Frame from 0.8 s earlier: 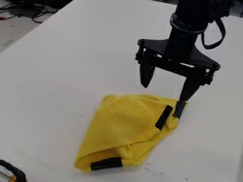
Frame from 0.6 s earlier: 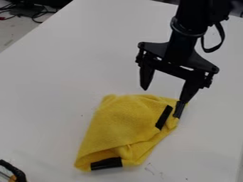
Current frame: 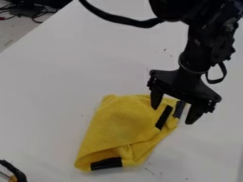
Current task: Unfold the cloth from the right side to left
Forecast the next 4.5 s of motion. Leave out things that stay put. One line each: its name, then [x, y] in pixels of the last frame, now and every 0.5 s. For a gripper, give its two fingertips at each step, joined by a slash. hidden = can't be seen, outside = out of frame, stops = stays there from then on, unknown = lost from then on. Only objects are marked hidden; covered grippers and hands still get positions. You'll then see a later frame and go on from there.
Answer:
yellow cloth: [126, 130] [126, 130] [126, 130] [126, 129] [122, 128] [112, 129] [105, 129] [103, 128] [101, 127] [99, 127]
black robot gripper: [155, 109]/[188, 124] [155, 115]/[184, 126] [155, 117]/[172, 124] [158, 110]/[167, 114] [140, 102]/[144, 102] [90, 94]/[94, 95] [49, 96]/[57, 98] [33, 83]/[48, 89] [17, 71]/[40, 80] [4, 61]/[33, 73]

